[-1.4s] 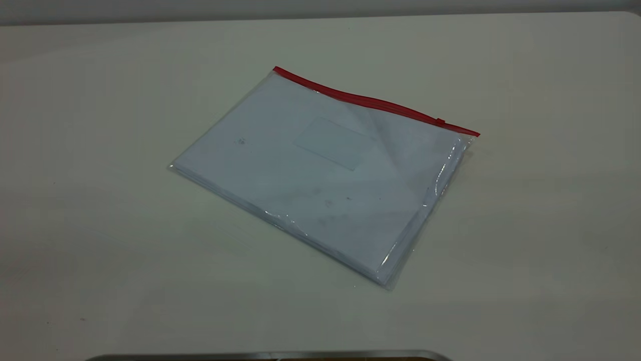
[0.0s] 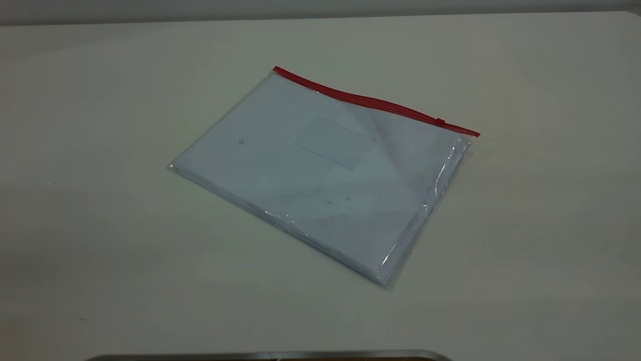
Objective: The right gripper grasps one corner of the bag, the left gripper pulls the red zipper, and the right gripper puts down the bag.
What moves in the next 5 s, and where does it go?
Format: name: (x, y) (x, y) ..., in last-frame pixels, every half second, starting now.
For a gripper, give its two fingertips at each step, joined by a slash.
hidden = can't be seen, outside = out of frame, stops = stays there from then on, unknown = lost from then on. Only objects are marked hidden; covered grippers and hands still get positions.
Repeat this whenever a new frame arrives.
clear plastic bag with red zipper: (329, 168) (329, 168) (329, 168) (329, 168) (329, 168) (329, 168) (326, 167) (287, 159) (254, 157) (251, 163) (247, 169)
robot's left gripper: outside outside outside outside outside outside outside outside outside outside (296, 34)/(310, 34)
robot's right gripper: outside outside (626, 57)/outside (491, 106)/(525, 110) (463, 127)/(487, 134) (444, 137)/(465, 147) (423, 144)/(438, 149) (398, 101)/(399, 102) (357, 131)/(358, 131) (320, 79)/(321, 79) (313, 83)/(314, 82)

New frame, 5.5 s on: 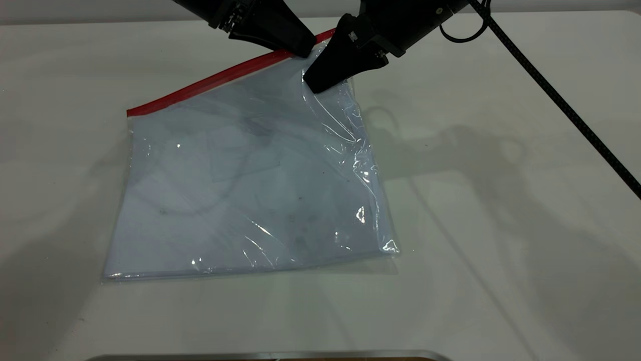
clear plastic bag with red zipper: (246, 170) (247, 170) (270, 157) (289, 131) (306, 116) (312, 115) (330, 118) (338, 155) stops
robot's left gripper: (303, 49)/(313, 48) (308, 50)/(312, 50) (309, 45)/(312, 45) (252, 46)/(255, 47) (164, 82)/(166, 83) (144, 97)/(147, 98) (131, 5)/(142, 5) outside outside outside outside
robot's right gripper: (313, 83)/(314, 82) (313, 82)/(314, 82) (335, 61)/(336, 61) (355, 27)/(355, 28) (372, 1)/(372, 1) outside (383, 10)/(385, 11) (460, 47)/(478, 33) outside outside outside

